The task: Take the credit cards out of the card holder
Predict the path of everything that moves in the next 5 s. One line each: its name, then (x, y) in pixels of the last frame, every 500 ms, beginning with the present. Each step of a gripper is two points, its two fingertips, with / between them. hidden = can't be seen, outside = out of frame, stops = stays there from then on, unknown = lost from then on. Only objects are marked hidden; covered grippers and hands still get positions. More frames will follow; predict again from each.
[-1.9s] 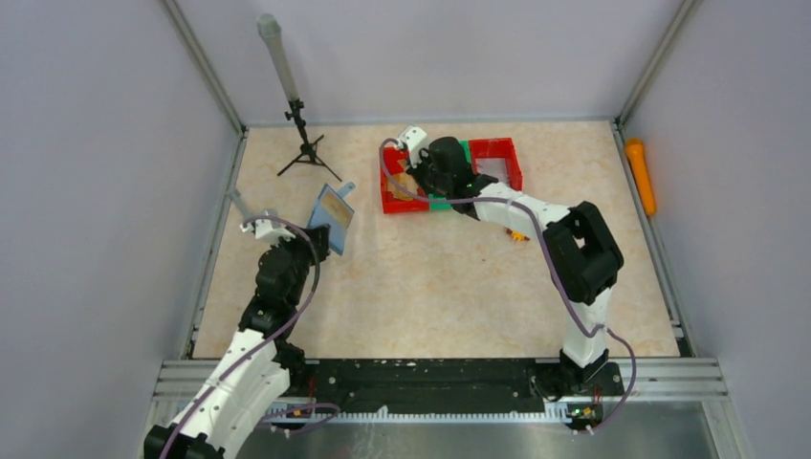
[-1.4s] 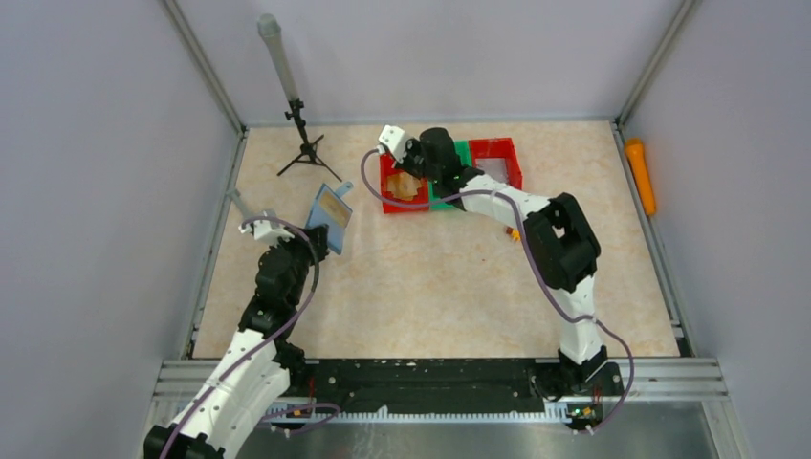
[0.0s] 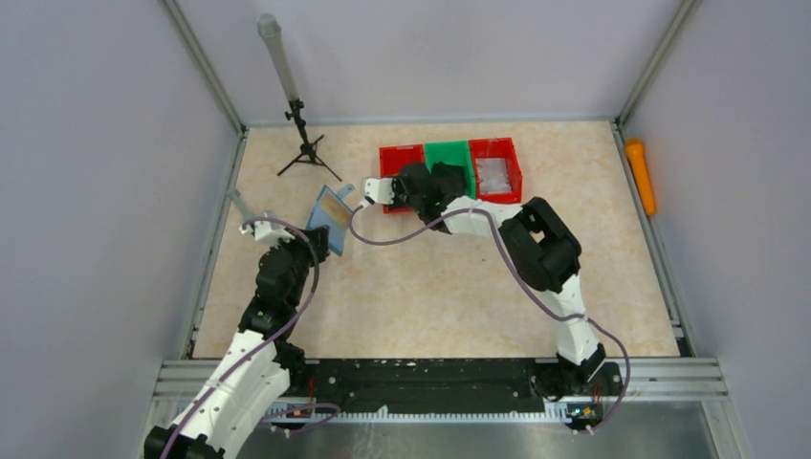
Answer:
blue card holder: (329, 219) (341, 223) (380, 229) (406, 235) (416, 240) stops
gold credit card: (336, 210) (349, 214) (390, 221) (418, 228) (430, 235) (437, 240) stops
robot's left gripper: (325, 226)/(325, 226) (334, 229)/(335, 228) (371, 233)/(371, 233) (391, 238)/(391, 238) (404, 243)/(404, 243) (407, 241)/(407, 242) (369, 225)/(380, 225) (403, 240)/(407, 242) (417, 250)/(421, 253) (420, 245)/(425, 248) (422, 243)/(426, 246)
robot's right gripper: (401, 187)/(402, 180) (395, 175)/(417, 149) (413, 220)/(444, 203) (434, 245)/(459, 230) (437, 243)/(455, 230) (443, 241)/(443, 241) stops

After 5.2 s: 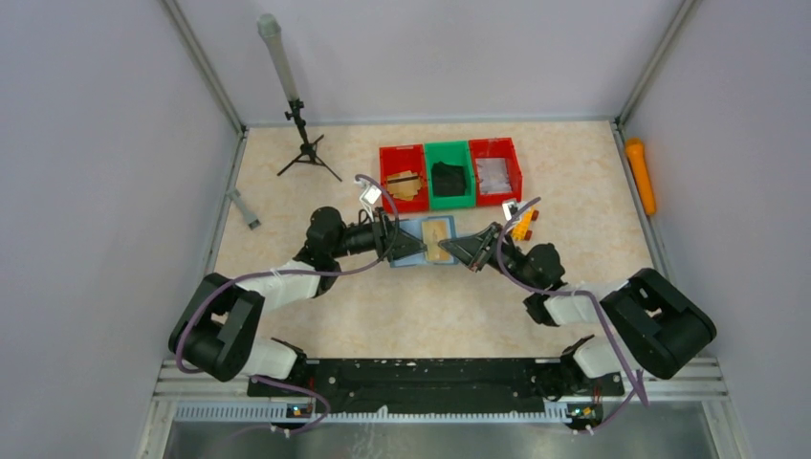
blue card holder: (422, 241) (421, 245) (420, 247) (422, 246) (427, 243) (432, 241) (447, 232) (462, 225) (462, 237) (461, 249) (462, 255)
gold credit card: (436, 240) (434, 244) (432, 246) (432, 245) (430, 244) (427, 242) (426, 242) (426, 240) (421, 224) (416, 208) (412, 189)
robot's left gripper: (423, 243)/(426, 246) (426, 244)/(428, 247) (426, 247)/(426, 247) (425, 245)/(425, 245) (423, 244)/(423, 244) (420, 243)/(420, 243) (419, 242)/(419, 242) (418, 242)/(418, 242) (418, 241)/(418, 241) (410, 228)/(410, 228) (403, 187)/(403, 187)
robot's right gripper: (441, 241)/(441, 241) (440, 245)/(440, 245) (438, 248)/(438, 248) (440, 245)/(440, 245) (445, 243)/(445, 243) (450, 241)/(450, 241) (459, 237)/(459, 237) (478, 228)/(479, 228) (474, 248)/(475, 248) (473, 255)/(474, 255) (474, 255)/(475, 255)

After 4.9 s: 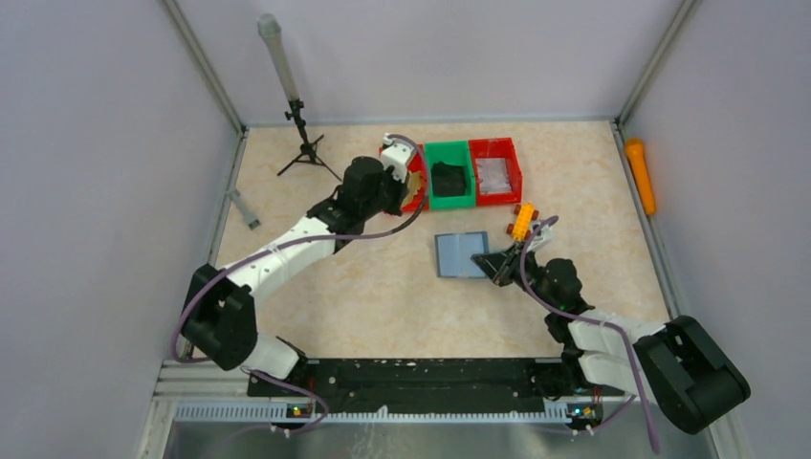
blue card holder: (461, 255) (464, 255) (464, 255) (464, 255) (465, 255) (460, 256) (454, 258) (454, 254) (458, 237) (458, 237) (450, 239)
robot's left gripper: (407, 190)/(407, 190) (398, 179)/(398, 179) (409, 168)/(409, 168) (402, 170)/(402, 170) (400, 173)/(402, 182) (391, 162)/(414, 188) (393, 218)/(421, 227) (426, 237)/(438, 243) (422, 233)/(434, 237) (434, 237)/(434, 241) (442, 245)/(443, 246)
robot's right gripper: (474, 255)/(475, 255) (476, 255)/(476, 255) (476, 256)/(476, 256) (477, 255)/(478, 255) (477, 256)/(478, 256) (474, 255)/(474, 255) (468, 258)/(469, 258) (468, 253)/(469, 253) (475, 237)/(475, 237) (474, 238)/(475, 238) (468, 240)/(469, 240)

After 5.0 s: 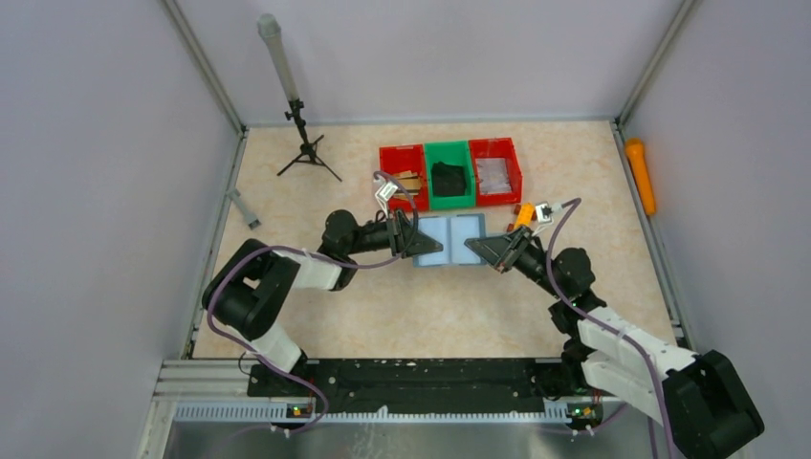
blue card holder: (450, 240) (446, 245) (443, 247) (442, 247) (442, 247) (446, 250) (450, 252) (455, 265) (452, 271) stops
robot's left gripper: (442, 246)/(443, 246) (444, 251)/(444, 251) (444, 253)/(445, 253) (440, 250)/(440, 250) (441, 253)/(442, 253) (445, 256)/(446, 256) (446, 257)/(450, 257) (453, 265)/(457, 264) (444, 270)/(452, 270) (413, 252)/(426, 251) (408, 244)/(422, 245)
robot's right gripper: (468, 240)/(468, 240) (459, 246)/(460, 246) (452, 247)/(452, 247) (462, 248)/(467, 247) (461, 254)/(463, 254) (452, 257)/(452, 257) (464, 259)/(464, 259) (456, 270)/(460, 270) (449, 269)/(456, 269) (448, 267)/(453, 267) (447, 277)/(447, 277)

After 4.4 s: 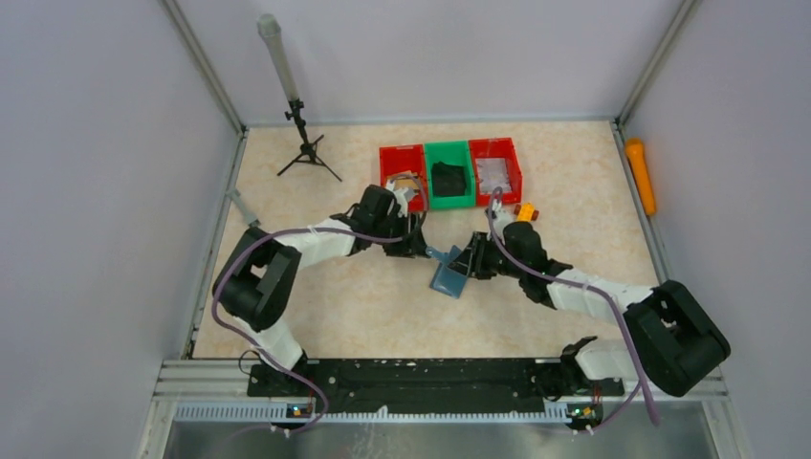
robot's left gripper: (417, 255)/(431, 255) (407, 244)/(421, 245) (412, 244)/(425, 245) (413, 244)/(426, 246) (413, 245)/(426, 246) (411, 243)/(425, 244) (364, 224)/(396, 227) (303, 221)/(339, 219) (275, 230)/(309, 221) (276, 229)/(310, 221) (274, 224)/(308, 216)
robot's right gripper: (448, 266)/(453, 266) (448, 278)/(448, 278) (451, 259)/(451, 259) (457, 264)/(457, 264) (455, 274)/(455, 274) (462, 266)/(462, 266) (506, 226)/(541, 230) (541, 213)/(578, 219) (546, 227)/(583, 234) (553, 218)/(578, 222) (545, 218)/(581, 224)

